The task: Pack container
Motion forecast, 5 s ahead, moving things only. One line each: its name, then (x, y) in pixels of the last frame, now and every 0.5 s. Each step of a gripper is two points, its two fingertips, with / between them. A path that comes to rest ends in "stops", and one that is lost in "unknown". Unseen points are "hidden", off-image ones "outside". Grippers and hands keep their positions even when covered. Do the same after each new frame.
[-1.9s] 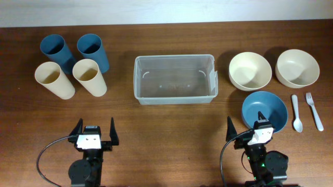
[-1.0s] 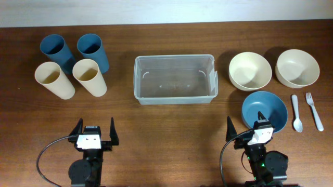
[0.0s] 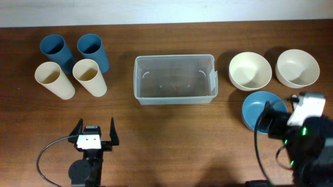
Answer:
blue bowl: (264, 112) (264, 112) (264, 112) (264, 112) (264, 112) (264, 113) (264, 113) (262, 116) (270, 108) (239, 89) (207, 71)
robot's right gripper: (267, 102)/(303, 107) (300, 118)/(328, 141) (301, 113)/(321, 139) (284, 121)/(298, 145) (271, 118)/(284, 140) (267, 122)/(278, 140) (271, 128)/(274, 133) (270, 136)/(270, 136) (283, 125)/(283, 125) (261, 77)/(261, 77) (220, 75)/(220, 75)

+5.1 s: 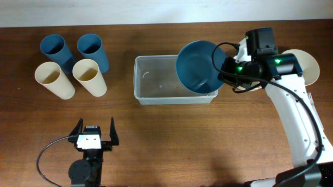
blue bowl: (201, 67) (195, 69) (190, 72) (185, 74) (182, 79) stops
robot's right gripper: (219, 76)/(219, 76) (208, 77)/(208, 77) (205, 81)/(205, 81) (202, 80)/(202, 80) (196, 81)/(203, 83) (201, 49)/(217, 55) (279, 36)/(304, 56) (293, 62)/(310, 85) (256, 70)/(271, 89) (252, 79)/(266, 97) (254, 80)/(264, 92)

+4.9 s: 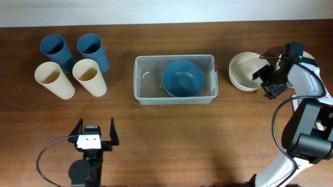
cream bowl: (250, 71) (250, 71) (255, 52) (259, 32) (228, 36) (195, 49) (187, 65) (184, 72) (184, 77) (182, 77) (181, 76)
robot's right gripper: (254, 80)/(264, 93) (253, 82)/(262, 93) (256, 87)/(256, 87) (266, 58)/(266, 58) (246, 46)/(246, 46) (213, 57)/(213, 57) (207, 71)/(207, 71) (203, 77)/(203, 77) (200, 77)/(203, 78) stops

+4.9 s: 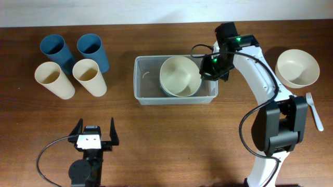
robot's right gripper: (201, 77)/(201, 77) (172, 72)/(193, 73) (158, 88)/(179, 78) (166, 89)/(177, 83) (166, 90)/(177, 84) (165, 79)/(180, 73) (261, 54)/(284, 67) (310, 64)/(320, 87) (299, 69)/(307, 91) (296, 72)/(304, 94) (297, 72)/(304, 92)

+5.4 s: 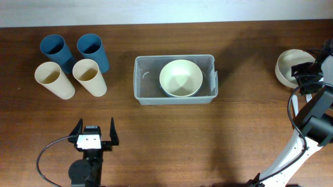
cream bowl: (297, 69) (291, 66) (263, 41) (225, 23) (182, 49) (182, 70) (182, 74) (182, 75) stops
robot's right gripper: (295, 77)/(300, 92) (297, 83)/(297, 83) (303, 41)/(303, 41) (233, 32)/(233, 32) (199, 59)/(199, 59) (203, 76)/(203, 76) (201, 73)/(202, 73) (199, 73)/(204, 73) (204, 72)/(204, 72) (203, 67)/(211, 69) (259, 39)/(285, 50)

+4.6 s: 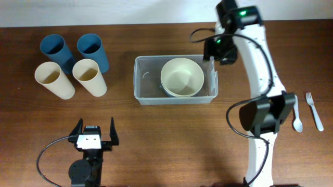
robot's left gripper: (82, 119)/(111, 118) (82, 119)/(111, 118) (82, 119)/(111, 118) (82, 119)/(111, 118) (76, 113)/(108, 112) (48, 108)/(93, 109) (61, 63)/(101, 75) (81, 44)/(108, 47) (80, 65)/(107, 63) (78, 71)/(105, 67) (87, 73)/(113, 72)
robot's right gripper: (205, 60)/(220, 62) (277, 40)/(301, 54) (304, 61)/(327, 79) (318, 77)/outside stops

